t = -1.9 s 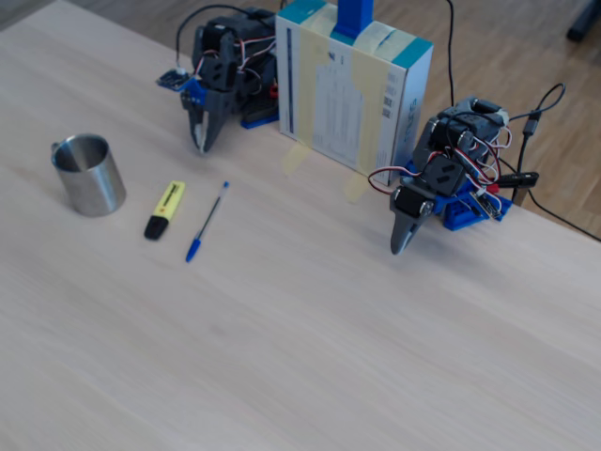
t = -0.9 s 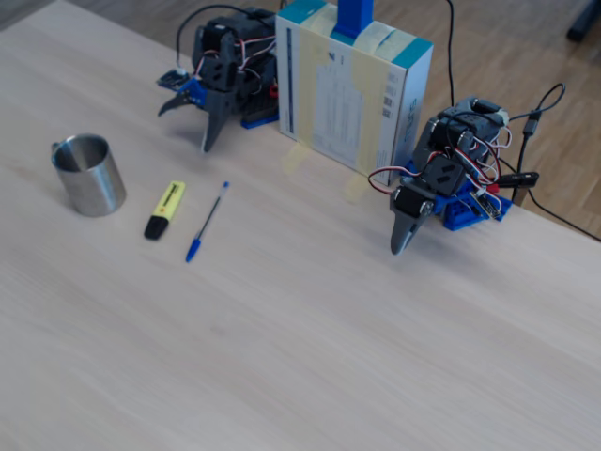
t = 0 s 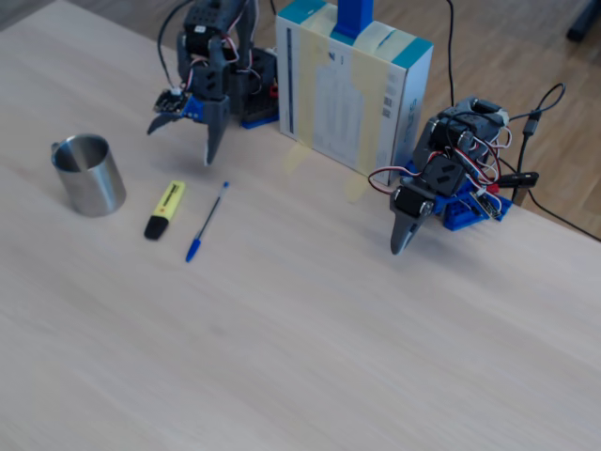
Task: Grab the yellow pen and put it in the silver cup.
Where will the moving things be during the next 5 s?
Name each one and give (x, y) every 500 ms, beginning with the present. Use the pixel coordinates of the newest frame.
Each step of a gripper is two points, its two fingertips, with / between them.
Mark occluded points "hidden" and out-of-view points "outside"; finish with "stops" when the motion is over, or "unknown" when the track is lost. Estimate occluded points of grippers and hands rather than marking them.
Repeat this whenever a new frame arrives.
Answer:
yellow highlighter pen: (164, 210) (164, 210) (164, 210) (164, 210) (164, 210) (164, 210) (164, 210) (164, 210) (160, 203) (149, 183) (138, 163)
gripper: (205, 167)/(163, 176) (193, 188)/(148, 194) (170, 200)/(122, 199) (163, 207)/(116, 206) (170, 207)/(124, 207) (176, 210)/(132, 212) (175, 215)/(151, 216) (176, 221)/(153, 224) (176, 221)/(158, 223) (165, 212)/(156, 212) (140, 179)/(130, 174)

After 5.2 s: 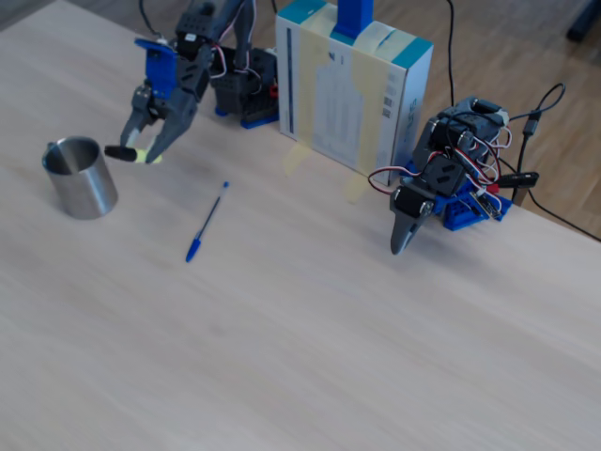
yellow highlighter pen: (133, 155) (100, 135) (66, 114) (32, 94) (26, 109) (23, 113) (17, 137) (19, 141) (21, 145) (27, 141) (33, 137)
gripper: (139, 162)/(130, 155) (90, 89)/(85, 77) (50, 74)/(46, 62) (28, 101)/(23, 90) (16, 115)/(11, 105) (17, 118)/(12, 107) (10, 143)/(4, 133) (13, 148)/(7, 137) (16, 151)/(10, 141) (19, 135)/(14, 124) (26, 127)/(21, 116)

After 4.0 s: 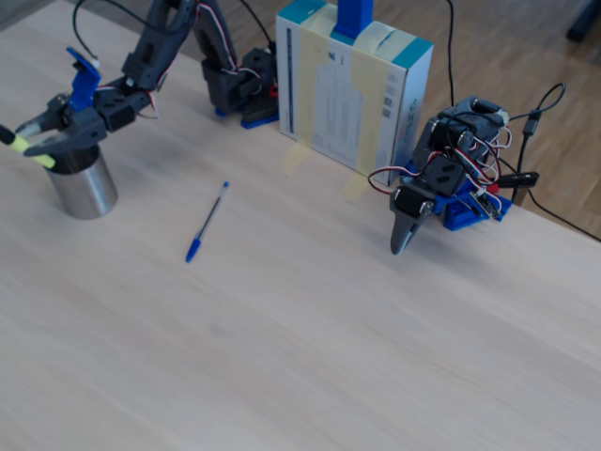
yellow highlighter pen: (21, 145) (27, 141) (33, 137) (40, 134) (49, 138) (55, 142) (57, 144) (66, 158) (74, 173) stops
gripper: (16, 151)/(10, 141) (19, 135)/(14, 124) (26, 127)/(21, 116) (35, 142)/(30, 132) (48, 150)/(42, 141) (50, 151)/(44, 142) (54, 153)/(47, 144) (65, 158)/(41, 128) (75, 137)/(50, 104) (107, 129)/(79, 101) (126, 137)/(99, 110)

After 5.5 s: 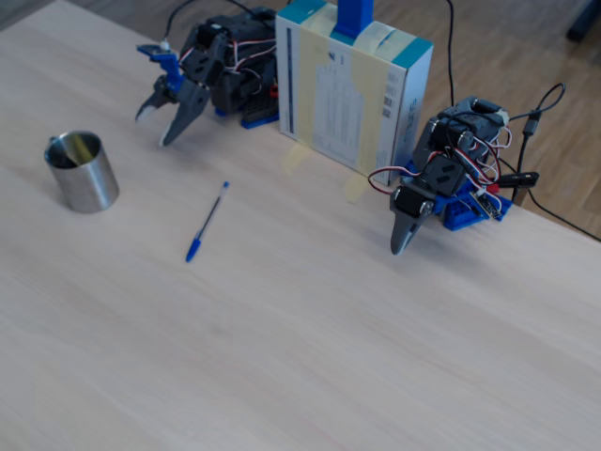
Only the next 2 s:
gripper: (156, 148)/(126, 131) (189, 156)/(160, 150) (194, 155)/(175, 153) (195, 154)/(194, 154) (195, 154)/(194, 154)

